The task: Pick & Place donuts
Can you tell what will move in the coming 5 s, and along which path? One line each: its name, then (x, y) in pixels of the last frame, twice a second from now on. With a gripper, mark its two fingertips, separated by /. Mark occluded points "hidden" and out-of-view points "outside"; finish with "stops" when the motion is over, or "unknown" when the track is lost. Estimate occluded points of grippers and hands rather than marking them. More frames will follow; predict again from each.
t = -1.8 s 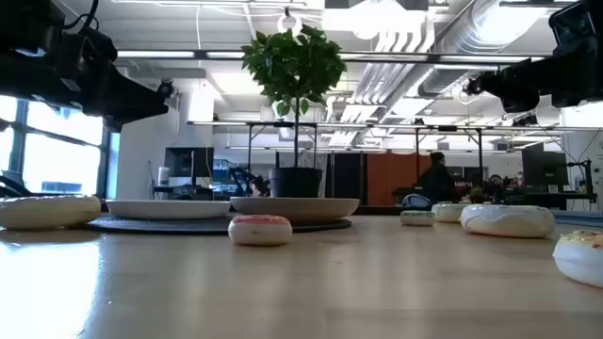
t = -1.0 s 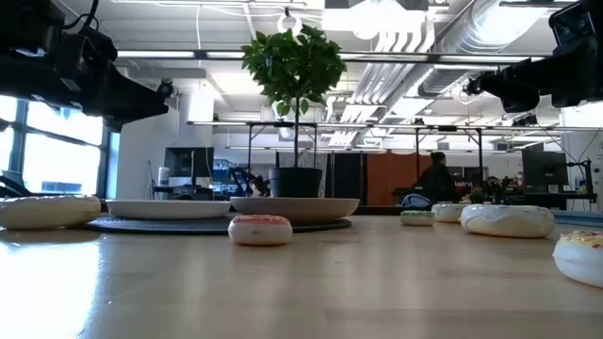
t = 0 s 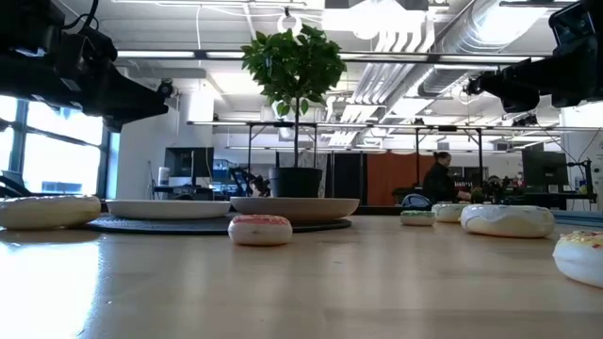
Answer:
robot's left gripper: (167, 113)/(163, 104) (167, 113)/(163, 104) (167, 113)/(163, 104) (166, 105)/(160, 94) (166, 104)/(161, 92) (166, 106)/(161, 93) (167, 109)/(163, 95) (171, 74)/(167, 58) (167, 42)/(160, 23) stops
robot's right gripper: (503, 78)/(480, 85) (503, 78)/(480, 85) (503, 78)/(480, 85) (503, 78)/(480, 86) (509, 79)/(483, 84) (507, 76)/(482, 77) (524, 40)/(492, 52) (464, 79)/(462, 86) (458, 167)/(462, 164) (460, 208)/(467, 203) (457, 227)/(461, 221)

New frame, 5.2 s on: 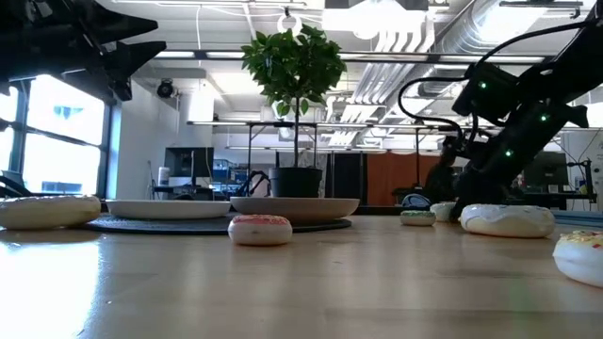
pale cream-iced donut: (452, 212) (379, 157) (333, 175) (327, 196) (328, 201) stops
large pink-iced donut: (47, 212) (47, 212) (47, 212) (47, 212) (47, 212) (47, 212) (48, 211) (49, 210) (74, 202) (194, 165) (268, 150)
robot's left gripper: (167, 43)/(160, 24) (169, 50)/(164, 32) (170, 55)/(165, 37) (171, 64)/(167, 46) (170, 59)/(164, 40) (176, 82)/(176, 65) (117, 148)/(124, 136) (70, 180)/(81, 182) (60, 212)/(66, 215) (181, 151)/(181, 150) (281, 173)/(281, 173)
robot's right gripper: (454, 219)/(455, 218) (367, 140)/(367, 140) (322, 190)/(323, 189) (323, 206)/(326, 203) (312, 201)/(319, 195) (297, 150)/(304, 152) (299, 152)/(305, 153) (299, 152)/(305, 153) (301, 153)/(306, 154) (361, 127)/(366, 129) (416, 134)/(423, 131)

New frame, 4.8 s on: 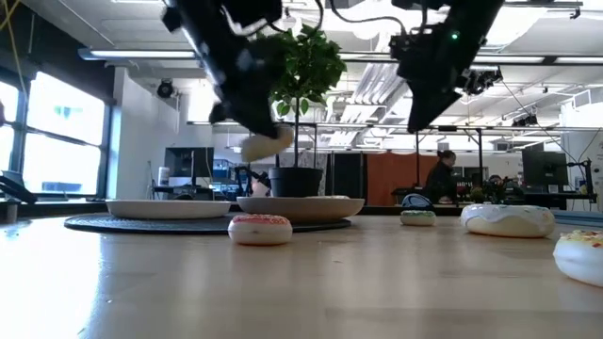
large pink-iced donut: (267, 143) (269, 160) (272, 178) (274, 195) (285, 182) (291, 174) (296, 172) (291, 175) (288, 176) (287, 175) (280, 169)
robot's left gripper: (279, 145)/(280, 145) (282, 198)/(282, 198) (282, 199)/(285, 198) (279, 200)/(288, 197) (303, 171)/(311, 166) (297, 173)/(305, 169) (304, 169)/(312, 165) (295, 174)/(303, 171) (294, 174)/(302, 171) (294, 174)/(302, 171) (278, 171)/(285, 170)
robot's right gripper: (413, 134)/(420, 131) (416, 133)/(423, 130) (413, 132)/(420, 129) (412, 131)/(419, 128) (362, 124)/(370, 122) (331, 143)/(338, 147) (313, 163)/(320, 170) (305, 149)/(312, 158) (305, 155)/(313, 162) (302, 153)/(308, 160) (303, 153)/(309, 159)

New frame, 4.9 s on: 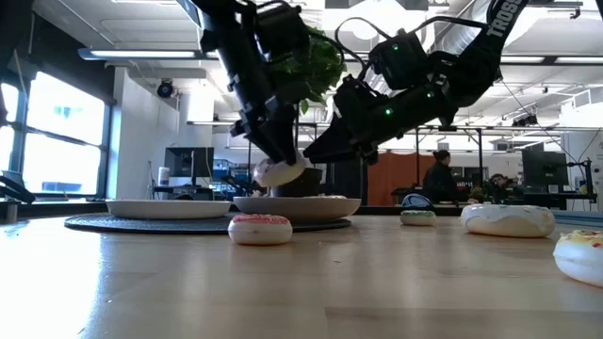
large pink-iced donut: (280, 169) (282, 167) (285, 177) (287, 194) stops
large pale blue-iced donut: (508, 220) (508, 220) (508, 220) (508, 220) (508, 220) (508, 218) (500, 210) (437, 183) (369, 183) (315, 180) (315, 174)
robot's left gripper: (286, 168)/(293, 166) (297, 160)/(304, 158) (280, 168)/(287, 167) (274, 171)/(282, 170) (269, 116)/(275, 113) (238, 97)/(243, 92) (237, 93)/(242, 89) (214, 84)/(222, 81) (208, 83)/(215, 82) stops
robot's right gripper: (303, 156)/(309, 161) (305, 155)/(311, 161) (311, 165)/(318, 170) (332, 134)/(338, 139) (427, 129)/(425, 136) (487, 188)/(480, 188) (507, 224)/(501, 221) (365, 124)/(366, 123) (315, 152)/(316, 151) (315, 188)/(318, 185) (316, 162)/(322, 157)

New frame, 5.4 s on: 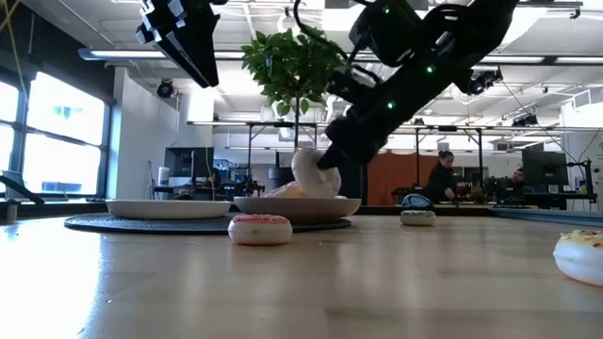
large pale blue-iced donut: (317, 174) (317, 180) (317, 186) stops
small green-iced donut: (417, 218) (417, 218) (417, 218) (417, 218) (417, 218) (414, 218) (308, 159) (223, 163) (198, 197) hidden hidden
small red-sprinkled donut: (260, 230) (260, 230) (260, 230) (260, 230) (260, 230) (260, 230) (260, 230) (260, 230) (260, 230) (260, 230) (251, 222)
robot's left gripper: (210, 84)/(217, 82) (211, 83)/(219, 82) (191, 88)/(197, 88) (128, 65)/(132, 65) (142, 114)/(143, 107) (150, 126)/(150, 119) (149, 127)/(148, 121) (149, 97)/(145, 86) (148, 100)/(145, 90) (146, 104)/(143, 94) (143, 111)/(140, 100)
robot's right gripper: (320, 170)/(328, 162) (324, 163)/(331, 154) (401, 135)/(401, 133) (426, 169)/(425, 166) (421, 212)/(422, 209) (415, 227)/(416, 223) (308, 123)/(309, 123) (192, 172)/(193, 172) (189, 195)/(195, 192) (209, 143)/(214, 140) (253, 185)/(249, 186)

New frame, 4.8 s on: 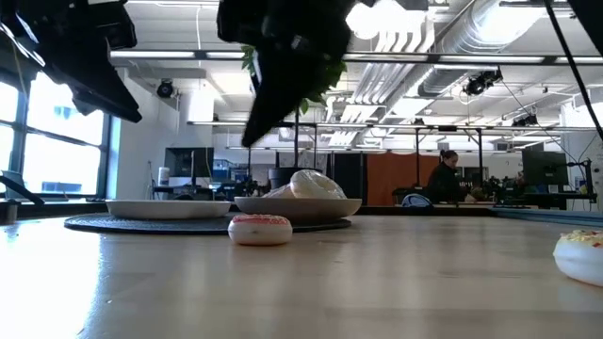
small red-sprinkled donut: (260, 230) (237, 209) (214, 189) (195, 153) (199, 149) (206, 177) hidden hidden hidden hidden hidden
robot's left gripper: (140, 114)/(137, 104) (142, 111)/(140, 100) (142, 112)/(140, 101) (141, 112)/(139, 102) (144, 111)/(141, 101) (144, 111)/(141, 101) (144, 111)/(141, 101) (133, 116)/(129, 103) outside outside outside
robot's right gripper: (250, 141)/(248, 145) (262, 226)/(262, 220) (255, 239)/(255, 239) (184, 140)/(184, 140) (204, 148)/(204, 148) (210, 175)/(210, 175) (207, 180)/(214, 180) (192, 140)/(197, 145) (285, 133)/(284, 134) (304, 140)/(304, 139) (303, 139)/(302, 138)

